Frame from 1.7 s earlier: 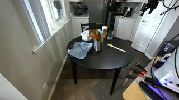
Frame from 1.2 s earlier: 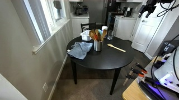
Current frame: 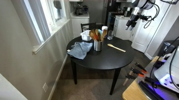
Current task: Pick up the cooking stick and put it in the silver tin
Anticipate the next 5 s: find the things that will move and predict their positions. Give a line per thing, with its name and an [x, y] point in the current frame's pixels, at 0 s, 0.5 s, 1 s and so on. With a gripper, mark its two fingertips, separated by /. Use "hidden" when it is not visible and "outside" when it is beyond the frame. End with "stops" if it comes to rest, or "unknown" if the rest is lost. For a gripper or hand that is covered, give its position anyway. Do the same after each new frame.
gripper: [130, 30]/[126, 30] [128, 32]/[124, 32] [128, 32]/[124, 32] [126, 33]/[123, 34] [119, 38]/[117, 41] [121, 43]/[119, 45] [120, 43]/[117, 44] [115, 46]/[113, 47] [114, 47]/[113, 49] [115, 47]/[114, 49] [116, 47]/[114, 49]

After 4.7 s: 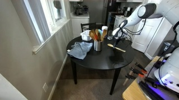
light wooden spoon: [116, 48] [116, 48] [116, 47] [116, 45] [118, 39] [117, 33] [115, 30] [112, 27] [108, 26] [102, 26] [99, 27]
gripper: [116, 47]/[114, 49] [116, 47]/[115, 48] [115, 47]/[115, 48] [116, 44]/[115, 45] [118, 37]/[118, 37] [117, 33]/[116, 33] [115, 29]/[114, 30] [113, 27]/[112, 28] [108, 26]/[108, 27] [103, 25]/[102, 27] [98, 28]/[97, 29]

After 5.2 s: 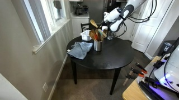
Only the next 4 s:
light wooden spoon: [98, 28] [98, 24] [96, 24] [93, 24] [94, 31] [97, 37] stops
gripper: [98, 28]/[97, 29] [98, 24]/[97, 25] [96, 24]/[95, 25] [93, 24]/[92, 25] [94, 26]/[92, 27] [96, 26]/[94, 28] [98, 24]/[95, 27] [104, 25]/[100, 28] [107, 24]/[104, 27]

